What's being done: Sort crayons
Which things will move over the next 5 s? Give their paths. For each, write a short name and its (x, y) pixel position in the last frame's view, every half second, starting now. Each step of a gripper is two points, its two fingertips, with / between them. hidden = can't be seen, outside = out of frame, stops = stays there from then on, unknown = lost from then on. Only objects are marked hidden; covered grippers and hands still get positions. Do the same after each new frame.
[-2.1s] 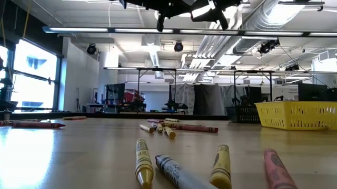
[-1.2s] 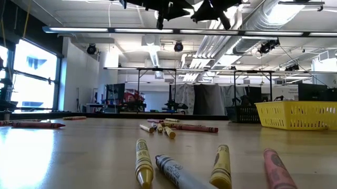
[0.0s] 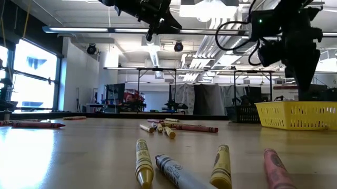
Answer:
yellow crayon: (49, 122) (49, 122) (49, 122) (49, 122) (49, 122) (51, 122) (61, 119) (100, 104) (153, 50) (175, 38) (179, 39)
robot's left gripper: (179, 31)/(181, 28) (162, 52)/(165, 49) (81, 87)/(84, 89) (49, 95)/(54, 96) (43, 107)/(51, 108) (43, 123)/(52, 124) (47, 126)/(48, 126) (95, 110)/(95, 110) (160, 46)/(160, 46) (176, 34)/(176, 34) (181, 38)/(181, 38)
robot's right gripper: (305, 92)/(305, 93) (306, 96)/(306, 99) (294, 100)/(293, 101) (289, 100)/(289, 102) (284, 100)/(285, 102) (284, 99)/(285, 101) (284, 99)/(285, 101) (262, 77)/(263, 79) (209, 43)/(212, 46) (184, 26)/(186, 32) (183, 28)/(185, 34)

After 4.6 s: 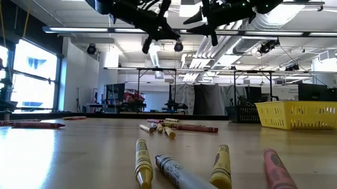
yellow crayon: (179, 38) (179, 39) (180, 40) (198, 50) (219, 63) (245, 94) hidden hidden hidden hidden hidden
gray crayon: (19, 122) (19, 122) (19, 122) (19, 122) (19, 122) (19, 122) (19, 122) (19, 122) (19, 122) (19, 122) (31, 120)
robot's left gripper: (179, 38)/(179, 38) (181, 38)/(181, 38) (180, 39)/(180, 39) (181, 38)/(181, 38) (178, 43)/(181, 39) (179, 43)/(181, 39) (180, 42)/(182, 38) (116, 84)/(120, 84) (76, 102)/(81, 102) (33, 102)/(38, 103) (21, 119)/(27, 120)
robot's right gripper: (184, 25)/(186, 31) (181, 30)/(183, 37) (175, 34)/(177, 40) (176, 37)/(176, 38) (205, 56)/(206, 56) (244, 92)/(244, 92) (246, 98)/(249, 99) (238, 80)/(240, 83) (227, 77)/(229, 80) (227, 77)/(228, 79) (222, 75)/(224, 78)

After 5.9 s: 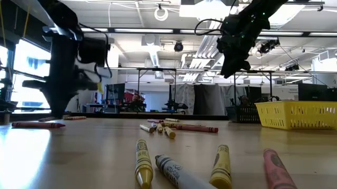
gray crayon: (54, 118) (114, 71) (165, 32) (174, 29) (177, 28) (188, 32) (239, 57) (296, 84) hidden hidden hidden
robot's left gripper: (55, 119)/(55, 119) (141, 64)/(141, 64) (165, 29)/(165, 29) (176, 28)/(176, 28) (178, 24)/(178, 24) (178, 24)/(178, 23) (174, 34)/(176, 30) (171, 41)/(173, 37) (170, 42)/(172, 38) (114, 74)/(117, 72) (50, 75)/(50, 74)
robot's right gripper: (222, 75)/(225, 78) (192, 51)/(195, 56) (179, 32)/(181, 38) (175, 26)/(178, 32) (176, 26)/(177, 31) (177, 29)/(177, 29) (238, 59)/(238, 60) (298, 85)/(298, 85) (307, 100)/(307, 102) (293, 94)/(293, 97) (269, 94)/(268, 97)

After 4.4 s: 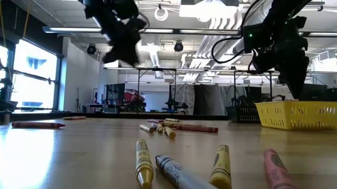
brown crayon: (33, 124) (33, 124) (33, 124) (33, 124) (33, 124) (33, 124) (33, 124) (51, 124) (103, 118) (155, 85) (176, 50)
robot's left gripper: (138, 67)/(140, 65) (54, 75)/(56, 74) (37, 99)/(32, 98) (34, 109)/(30, 109) (32, 116)/(28, 116) (25, 125)/(20, 126) (24, 131)/(21, 132) (37, 129)/(37, 129) (108, 121)/(108, 121) (160, 92)/(160, 92) (179, 44)/(179, 44)
robot's right gripper: (297, 95)/(297, 98) (271, 94)/(271, 97) (259, 93)/(259, 96) (259, 93)/(260, 96) (256, 92)/(257, 95) (256, 92)/(257, 95) (256, 92)/(256, 95) (254, 92)/(254, 95) (256, 82)/(257, 85) (244, 75)/(245, 76) (200, 51)/(202, 55)

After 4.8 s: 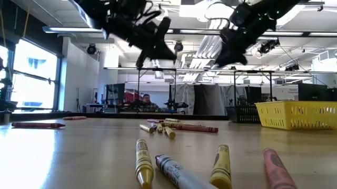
brown crayon: (175, 57) (177, 41) (181, 35) (185, 28) (186, 28) (194, 40) hidden hidden hidden hidden hidden
robot's left gripper: (176, 59)/(176, 59) (177, 42)/(177, 42) (182, 35)/(182, 35) (186, 30)/(186, 30) (186, 32)/(186, 32) (186, 32)/(188, 29) (178, 46)/(180, 43) (171, 54)/(173, 51) (170, 55)/(171, 52) (170, 55)/(172, 52) (170, 52)/(171, 49)
robot's right gripper: (214, 64)/(216, 67) (193, 34)/(195, 39) (187, 19)/(190, 29) (176, 21)/(179, 32) (177, 25)/(178, 28) (190, 41)/(190, 41) (290, 38)/(290, 39) outside outside outside outside

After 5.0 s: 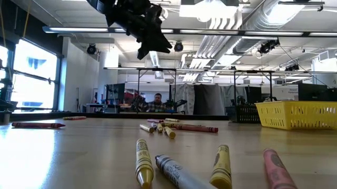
red crayon: (38, 125) (38, 125) (38, 125) (38, 125) (38, 125) (38, 125) (38, 125) (48, 118) (97, 86) (162, 30) (175, 16)
robot's left gripper: (170, 52)/(171, 49) (146, 63)/(147, 61) (84, 75)/(86, 76) (57, 77)/(58, 75) (38, 92)/(31, 89) (47, 121)/(37, 121) (45, 133)/(39, 134) (43, 128)/(43, 128) (102, 88)/(102, 88) (163, 23)/(163, 23) (175, 14)/(175, 14)
robot's right gripper: outside outside (279, 85)/(279, 85) (259, 89)/(260, 89) (243, 84)/(246, 85) (243, 84)/(246, 85) (243, 84)/(246, 85) (239, 71)/(241, 72) (235, 59)/(237, 59) (199, 30)/(202, 34) (188, 18)/(190, 24)

